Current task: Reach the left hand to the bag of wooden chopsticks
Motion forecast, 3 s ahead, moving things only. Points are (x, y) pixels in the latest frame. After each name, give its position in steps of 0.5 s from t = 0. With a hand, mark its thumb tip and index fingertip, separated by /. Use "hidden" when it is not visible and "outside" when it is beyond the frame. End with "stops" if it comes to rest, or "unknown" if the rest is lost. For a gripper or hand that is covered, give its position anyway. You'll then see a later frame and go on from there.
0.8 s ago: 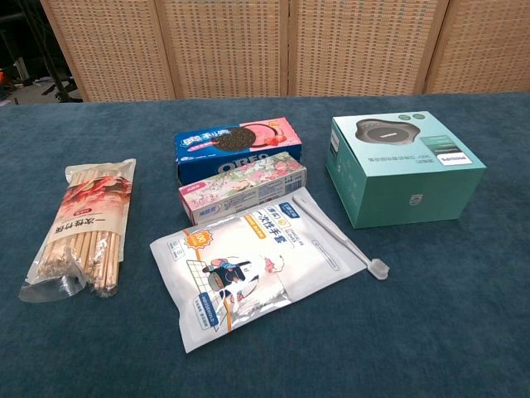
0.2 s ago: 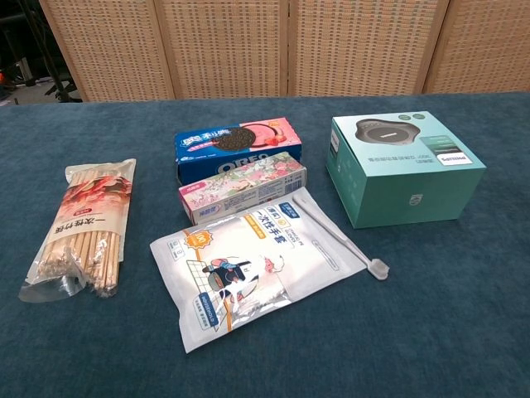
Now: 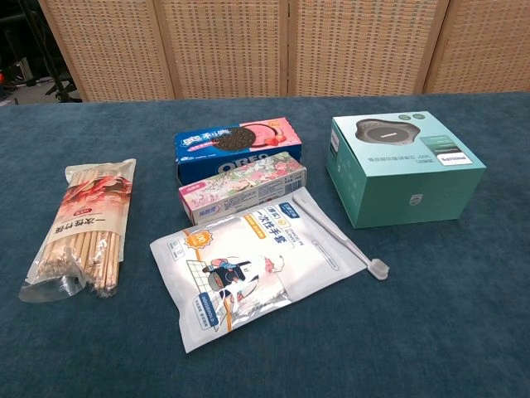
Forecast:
left robot hand: outside outside outside (0, 195)/(10, 146) (57, 191)/(109, 140) (100, 201)/(163, 153) (121, 218)/(182, 175)

